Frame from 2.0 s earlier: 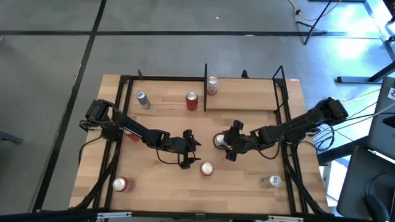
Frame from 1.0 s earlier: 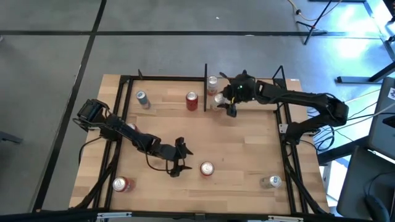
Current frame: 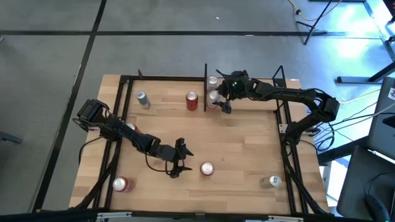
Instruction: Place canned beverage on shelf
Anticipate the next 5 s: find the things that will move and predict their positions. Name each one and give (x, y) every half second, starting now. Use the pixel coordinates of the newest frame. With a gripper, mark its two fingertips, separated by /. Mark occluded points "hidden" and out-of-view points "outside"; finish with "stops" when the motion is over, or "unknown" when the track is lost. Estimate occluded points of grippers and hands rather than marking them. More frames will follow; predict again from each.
robot's left gripper: (193, 156)/(192, 169) (193, 156)/(192, 169) (195, 156)/(194, 169) (195, 151)/(195, 164) (193, 143)/(197, 155) (196, 143)/(200, 155) (198, 150)/(200, 163) (198, 154)/(199, 167) (194, 157)/(194, 171) stops
robot's right gripper: (213, 102)/(215, 90) (214, 101)/(216, 88) (221, 111)/(224, 97) (223, 159)/(221, 142) (221, 187)/(216, 170) (212, 196)/(208, 179) (212, 190)/(209, 174) (209, 175)/(211, 159) (212, 173)/(213, 157) (204, 172)/(206, 155) (203, 170)/(205, 154)

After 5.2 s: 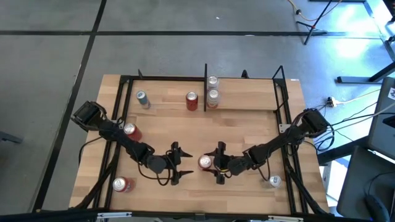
red soda can: (205, 163) (212, 149) (228, 115) (231, 93) (229, 89) (227, 89) stops
robot's left gripper: (193, 157)/(193, 171) (189, 167)/(188, 181) (191, 164)/(189, 178) (193, 162)/(189, 175) (194, 160)/(189, 172) (195, 158)/(190, 170) (195, 158)/(190, 170) (195, 159)/(190, 171) (195, 158)/(191, 170) (192, 139)/(194, 152) (177, 134)/(180, 146)
robot's right gripper: (203, 167)/(204, 156) (210, 152)/(211, 141) (225, 119)/(228, 108) (230, 94)/(233, 85) (230, 88)/(230, 80) (227, 89)/(227, 81) (225, 89)/(225, 81) (227, 89)/(228, 77) (232, 88)/(233, 74) (219, 132)/(215, 116) (212, 137)/(208, 122)

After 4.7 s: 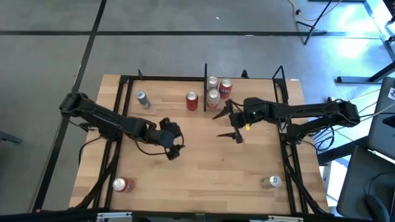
red soda can: (123, 184) (123, 184) (123, 184) (123, 184) (123, 184) (123, 184) (123, 184) (123, 184) (123, 184) (127, 184) (150, 177)
robot's left gripper: (180, 133)/(184, 145) (177, 133)/(180, 147) (181, 139)/(186, 153) (150, 158)/(160, 169) (135, 156)/(147, 164) (115, 163)/(128, 173) (112, 177)/(125, 188) (115, 179)/(128, 191) (116, 179)/(128, 191) (122, 182)/(129, 191) (141, 177)/(148, 187)
robot's right gripper: (217, 135)/(213, 119) (211, 137)/(207, 121) (212, 141)/(207, 126) (219, 163)/(211, 148) (222, 180)/(213, 165) (224, 187)/(215, 171) (224, 187)/(215, 171) (223, 187)/(214, 171) (223, 187)/(214, 171) (222, 185)/(214, 169) (222, 184)/(214, 168)

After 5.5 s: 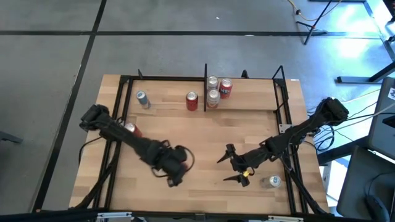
red soda can: (178, 168) hidden (198, 170) (197, 169) (197, 169) (197, 169) (199, 167) (211, 148) (225, 118) (229, 102) (228, 99)
robot's left gripper: (174, 159)/(178, 170) (192, 159)/(195, 170) (195, 161)/(198, 175) (190, 157)/(194, 172) (178, 166)/(182, 180) (178, 165)/(184, 177) (178, 165)/(184, 178) (178, 170)/(183, 184) (178, 164)/(182, 178) (180, 156)/(181, 169) (184, 151)/(184, 164)
robot's right gripper: (222, 179)/(217, 163) (223, 173)/(221, 158) (223, 173)/(220, 158) (222, 173)/(219, 158) (211, 178)/(208, 163) (198, 176)/(198, 161) (193, 175)/(193, 163) (207, 151)/(209, 139) (220, 122)/(222, 111) (225, 107)/(226, 98) (224, 105)/(225, 96)

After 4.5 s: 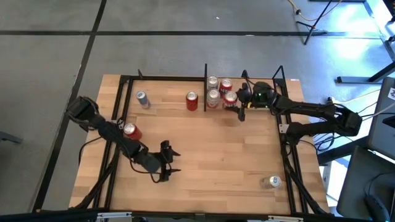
robot's left gripper: (181, 156)/(181, 169) (184, 151)/(184, 164) (185, 152)/(184, 165) (184, 153)/(183, 166) (185, 153)/(183, 166) (186, 150)/(186, 163) (189, 132)/(192, 145) (189, 101)/(191, 114) (190, 89)/(192, 100) (193, 91)/(195, 101) (195, 90)/(196, 100)
robot's right gripper: (225, 107)/(226, 97) (223, 105)/(225, 96) (221, 104)/(223, 95) (221, 104)/(224, 93) (222, 99)/(226, 86) (226, 98)/(230, 85) (219, 117)/(219, 101) (216, 127)/(216, 112) stops

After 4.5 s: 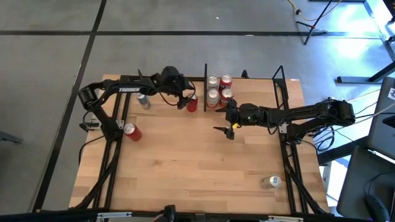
red soda can: (192, 102) (193, 103) (193, 104) (194, 108) (197, 114) (196, 121) (193, 131) (191, 136) (191, 137) (192, 139) (193, 141)
robot's left gripper: (193, 91)/(194, 101) (195, 90)/(196, 100) (194, 93)/(195, 103) (194, 94)/(195, 104) (194, 98)/(197, 108) (197, 106)/(201, 115) (196, 120)/(199, 131) (173, 128)/(180, 138) (178, 131)/(183, 141) (184, 136)/(188, 148) (187, 139)/(190, 151)
robot's right gripper: (213, 126)/(215, 111) (213, 126)/(215, 111) (213, 126)/(215, 111) (213, 126)/(215, 111) (213, 126)/(215, 111) (212, 128)/(213, 112) (207, 140)/(207, 124) (194, 142)/(199, 129) (190, 141)/(197, 130) (190, 145)/(196, 134) (192, 152)/(199, 142)

